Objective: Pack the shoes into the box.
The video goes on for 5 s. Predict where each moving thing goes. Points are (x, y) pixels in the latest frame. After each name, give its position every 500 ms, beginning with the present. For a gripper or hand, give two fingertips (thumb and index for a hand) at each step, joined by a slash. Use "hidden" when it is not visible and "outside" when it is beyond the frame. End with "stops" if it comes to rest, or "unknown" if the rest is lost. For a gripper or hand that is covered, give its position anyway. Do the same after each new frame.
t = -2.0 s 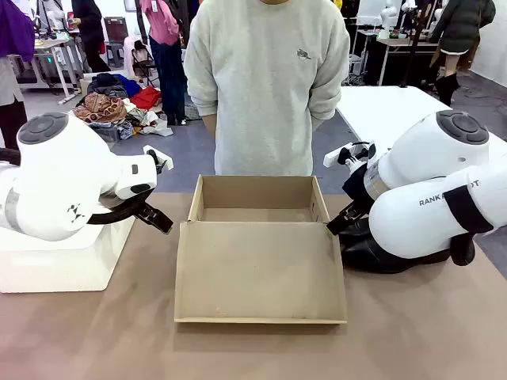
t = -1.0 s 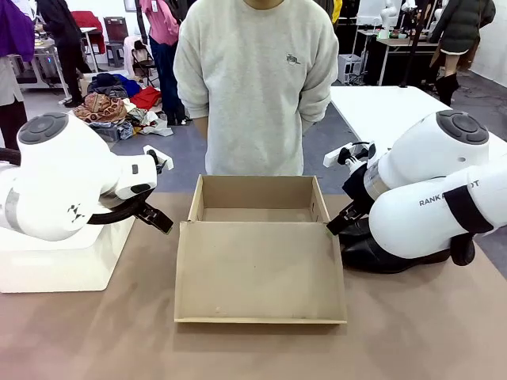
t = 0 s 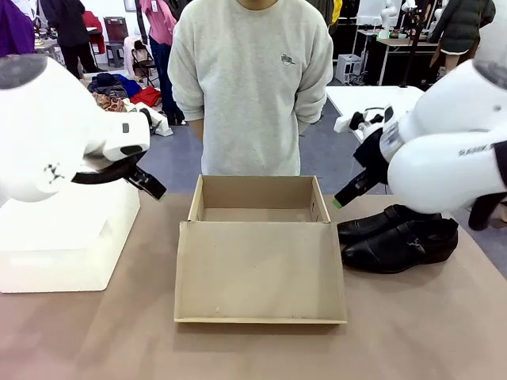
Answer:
white tissue paper: (60, 215) (60, 215) (60, 215) (60, 215) (60, 215) (60, 215) (60, 215) (60, 215) (103, 127) (159, 69) (249, 125)
hand on the left: outside outside outside outside (196, 186)/(192, 191) (164, 189)/(158, 193) (110, 195)/(101, 196) (57, 200)/(44, 199) outside outside (184, 85)/(185, 97)
hand on the right: outside outside outside outside outside outside outside (316, 186)/(322, 192) (249, 133)/(245, 154) (219, 90)/(208, 119) (313, 85)/(303, 99)
robot's left gripper: (160, 198)/(133, 179) (159, 180)/(130, 161) (159, 164)/(134, 145) (160, 156)/(142, 131) (159, 151)/(144, 128) stops
robot's right gripper: (363, 186)/(338, 203) (372, 163)/(347, 181) (370, 149)/(349, 167) (362, 139)/(349, 160) (357, 141)/(348, 163) (357, 142)/(348, 163) (359, 142)/(349, 164) (373, 137)/(367, 161) (405, 132)/(412, 160) (421, 142)/(429, 167) (421, 148)/(429, 172)

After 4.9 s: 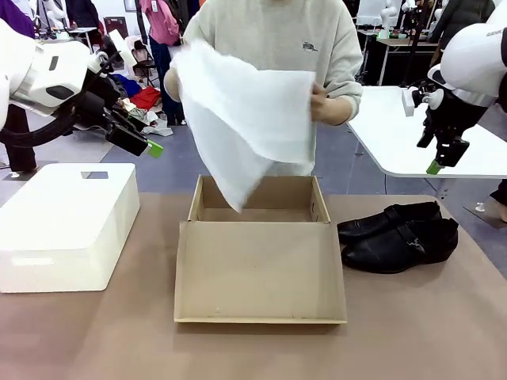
white tissue paper: (244, 119) (269, 150) (262, 160) (253, 147) (253, 148) (265, 153) (263, 193) (259, 221) (260, 226) stops
hand on the left: (181, 78)/(182, 89) (200, 116)/(196, 131) (201, 132)/(198, 143) (214, 110)/(219, 121) (214, 104)/(221, 118) (217, 123)/(217, 138) (230, 143)/(226, 158) (244, 202)/(236, 224) (249, 252)/(235, 280) (253, 262)/(238, 289) (243, 180)/(244, 195)
hand on the right: (313, 85)/(303, 99) outside (321, 131)/(308, 147) (279, 139)/(268, 151) (258, 174)/(249, 192) (267, 185)/(262, 211) (261, 194)/(266, 217) (248, 190)/(256, 210) (247, 197)/(248, 214) (237, 212)/(239, 224) (266, 175)/(266, 186)
robot's right gripper: (422, 149)/(429, 172) (421, 147)/(428, 170) (418, 155)/(427, 178) (418, 172)/(429, 194) (412, 179)/(422, 200) (409, 186)/(419, 206) (407, 192)/(417, 212) (404, 195)/(414, 215) (403, 201)/(411, 219) (403, 208)/(407, 217) (405, 213)/(406, 214)

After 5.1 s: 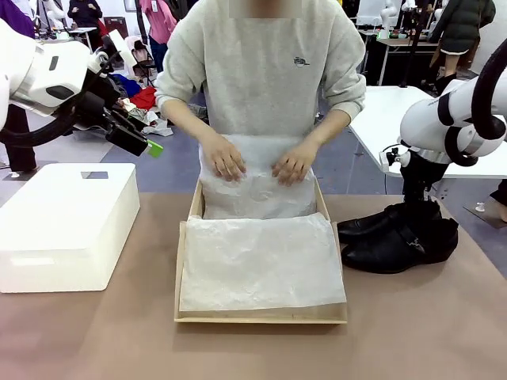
white tissue paper: (261, 228) (261, 242) stops
black leather shoe: (389, 223) (392, 209) (405, 184) (396, 160) (387, 146) (382, 146) (366, 145) (314, 146) (283, 158) (270, 174) (266, 184)
hand on the left: (240, 159)/(245, 172) (228, 180)/(227, 189) (234, 179)/(234, 193) (233, 164)/(231, 175) (226, 160)/(222, 167) (219, 169)/(214, 174) outside outside outside outside outside
hand on the right: (274, 165)/(273, 176) (287, 174)/(285, 187) (284, 175)/(282, 189) (312, 184)/(317, 193) (329, 190)/(340, 195) (324, 188)/(334, 195) outside outside outside outside outside
robot's right gripper: (405, 213)/(406, 214) (413, 199)/(413, 200) (424, 178)/(425, 179) (427, 150)/(427, 150) (407, 137)/(407, 137) (407, 139)/(407, 139) (392, 137)/(392, 138) (340, 138)/(340, 138) (308, 150)/(308, 151) (296, 164)/(296, 165) (292, 174)/(292, 174)

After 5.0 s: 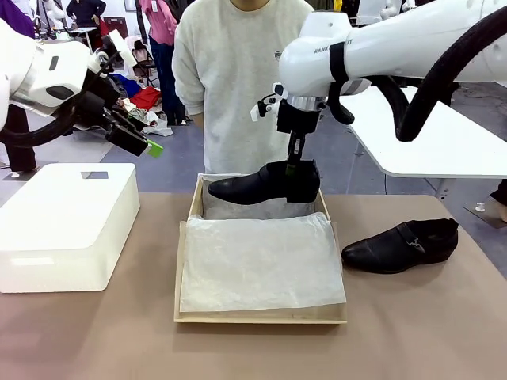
black leather shoe: (266, 184) (265, 191) (264, 197) (262, 203) (264, 207) (266, 211) (267, 214) (267, 214) (267, 214) (267, 214) (264, 204)
hand on the left: outside outside outside outside outside outside outside outside (203, 178)/(197, 185) (234, 147)/(234, 159) (242, 176)/(246, 196)
hand on the right: outside outside outside outside outside outside outside outside (307, 176)/(316, 185) (290, 189)/(289, 206) (278, 185)/(276, 198)
robot's right gripper: (292, 174)/(292, 174) (292, 186)/(292, 187) (287, 191)/(287, 192) (287, 194)/(286, 195) (287, 188)/(284, 196) (291, 162)/(288, 177) (295, 161)/(291, 178) (309, 148)/(307, 165) (353, 135)/(356, 155) (386, 142)/(391, 163) (386, 148)/(391, 169)

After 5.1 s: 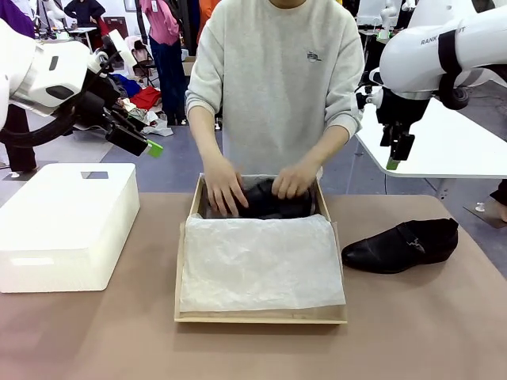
white tissue paper: (261, 244) (261, 244) (261, 244) (261, 244) (261, 227) (261, 247) stops
hand on the left: (242, 185)/(247, 207) (241, 189)/(248, 206) (240, 195)/(246, 212) (212, 162)/(196, 179) (212, 139)/(203, 153) (209, 179)/(218, 192) (239, 197)/(232, 217) (248, 190)/(237, 204) (242, 173)/(236, 180) outside outside
hand on the right: (276, 184)/(274, 195) (270, 208)/(277, 218) (271, 216)/(280, 222) (313, 150)/(328, 166) (307, 146)/(314, 158) (303, 176)/(292, 182) (270, 198)/(277, 212) (287, 202)/(296, 213) (318, 194)/(325, 200) outside outside
robot's right gripper: (386, 147)/(391, 168) (386, 147)/(391, 168) (390, 147)/(395, 168) (418, 158)/(426, 179) (436, 180)/(445, 203) (435, 193)/(445, 217) (435, 193)/(445, 217) (428, 202)/(437, 226) (423, 206)/(432, 230) (418, 213)/(429, 237) (418, 223)/(427, 242)

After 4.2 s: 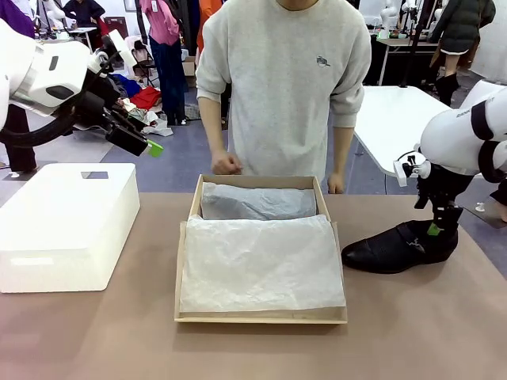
black leather shoe: (401, 247) (401, 247) (402, 248) (402, 248) (404, 242) (408, 203) (405, 183) (402, 174) (393, 169) (372, 160) (357, 155)
robot's right gripper: (420, 209)/(431, 233) (417, 216)/(428, 240) (418, 227)/(425, 242) (424, 234)/(425, 237) (426, 234)/(427, 235) (434, 198)/(435, 199) (433, 173)/(433, 174) (433, 176)/(433, 176) (425, 165)/(424, 165) (400, 155)/(399, 155) (373, 159)/(371, 159)

